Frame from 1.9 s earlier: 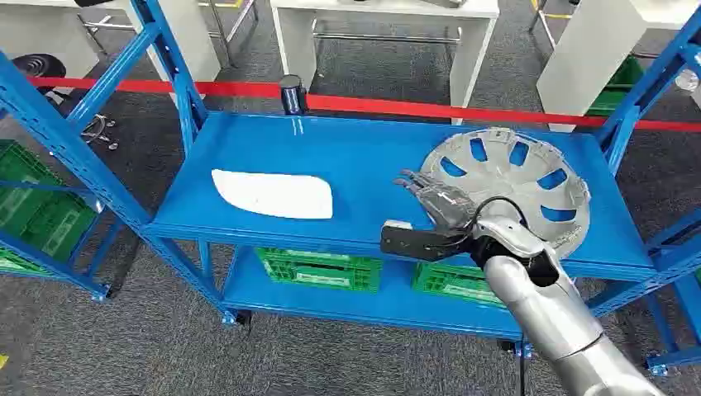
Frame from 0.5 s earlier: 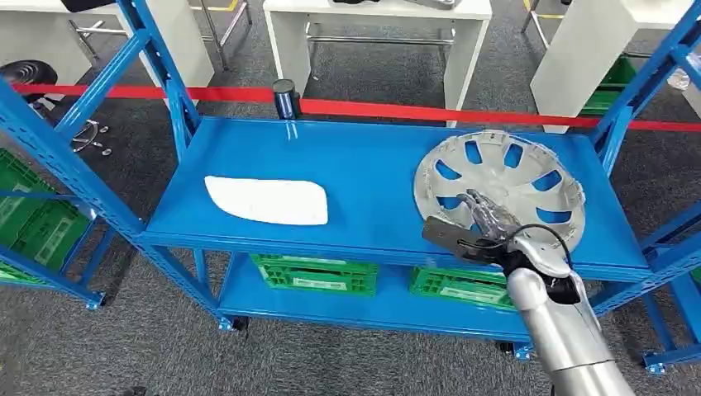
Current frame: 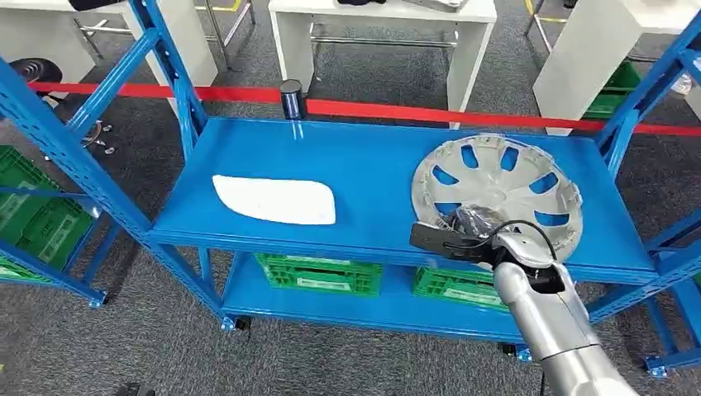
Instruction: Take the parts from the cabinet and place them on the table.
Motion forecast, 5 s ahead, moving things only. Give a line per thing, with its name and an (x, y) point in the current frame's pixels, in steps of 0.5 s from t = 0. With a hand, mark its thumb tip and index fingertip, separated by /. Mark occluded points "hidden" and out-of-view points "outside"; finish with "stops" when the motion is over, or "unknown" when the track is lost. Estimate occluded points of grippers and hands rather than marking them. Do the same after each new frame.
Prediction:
silver plastic hubcap: (496, 198) (489, 196) (492, 198) (473, 189) (449, 177) (428, 156) (412, 130) (432, 112) (434, 131) (422, 151) (419, 178)
right robot hand: (447, 226)/(449, 212) (440, 225)/(445, 212) (443, 226)/(447, 212) (438, 223)/(441, 206) (430, 218)/(432, 198) (432, 201)/(441, 179) (450, 191)/(451, 167) (485, 205)/(485, 174) (531, 249)/(517, 213) (549, 282)/(528, 247) (550, 309)/(530, 276)

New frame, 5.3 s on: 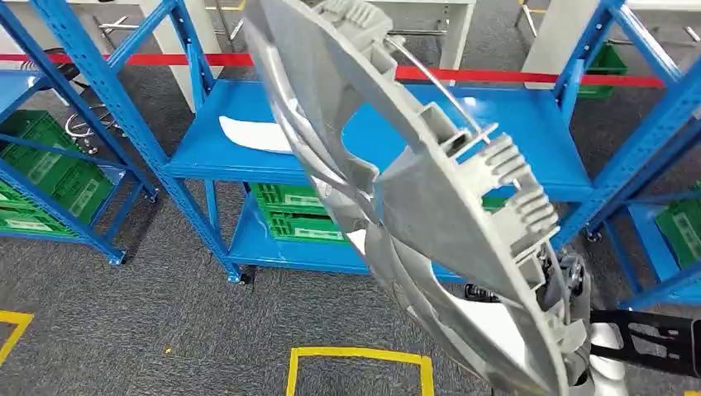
silver plastic hubcap: (416, 195) (407, 215) (415, 212) (423, 191) (437, 180) (450, 172) (472, 168) (486, 165) (485, 162) (456, 164) (470, 164)
right robot hand: (551, 326)/(531, 293) (557, 344)/(541, 310) (566, 352)/(553, 316) (568, 354)/(556, 315) (576, 351)/(566, 312) (589, 353)/(577, 308) (606, 353)/(591, 308) (617, 352)/(599, 307) (615, 347)/(596, 302) (574, 336)/(561, 290) (586, 342)/(573, 296)

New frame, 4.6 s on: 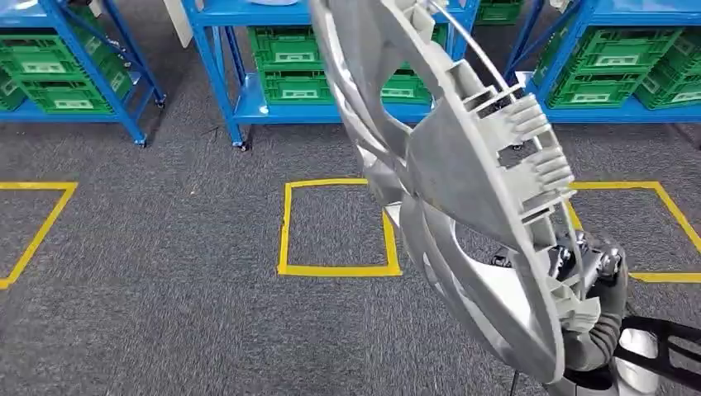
silver plastic hubcap: (449, 164) (475, 164) (434, 178) (394, 192) (368, 202) (359, 207) (347, 214) (337, 229) (339, 235) stops
right robot hand: (564, 334)/(553, 288) (592, 345)/(578, 299) (545, 331)/(541, 295) (499, 318)/(500, 292) (478, 316)/(475, 292) (471, 320)/(467, 296) (469, 325)/(466, 302) (466, 334)/(462, 309) (466, 338)/(463, 315) (460, 333)/(455, 308) (455, 329)/(449, 304)

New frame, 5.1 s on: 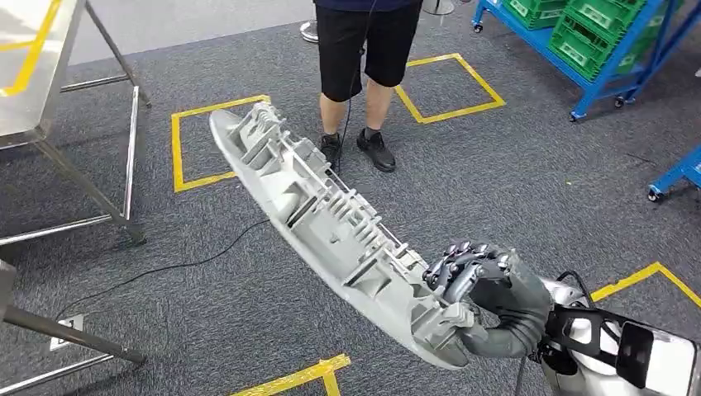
silver plastic hubcap: (341, 234) (325, 248) (309, 261) (294, 275) (291, 278) (290, 281) (289, 284) (283, 289) (285, 287) (280, 291) (283, 284)
right robot hand: (455, 328)/(448, 303) (445, 342)/(436, 316) (438, 353)/(429, 327) (435, 362)/(428, 334) (430, 363)/(420, 336) (431, 367)/(422, 341) (428, 368)/(419, 342) (432, 369)/(421, 342) (425, 365)/(414, 339) (427, 366)/(416, 341) (430, 361)/(419, 336)

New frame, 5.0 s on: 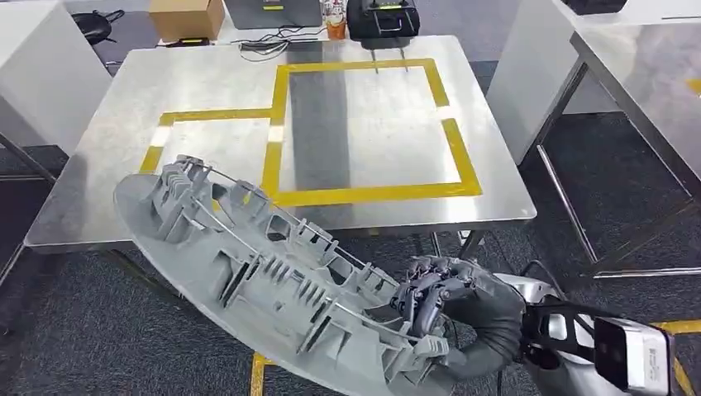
silver plastic hubcap: (283, 284) (296, 278) (302, 273) (305, 263) (322, 242) (338, 221) (361, 204) (385, 188) (409, 173) (403, 175) (398, 177)
right robot hand: (430, 361)/(419, 336) (439, 360)/(427, 334) (445, 358)/(433, 333) (442, 338)/(432, 315) (431, 295)/(423, 272) (420, 252)/(414, 229) (416, 233)/(409, 212) (414, 220)/(405, 202) (412, 208)/(402, 193) (406, 186)/(391, 166) (401, 164)/(380, 139)

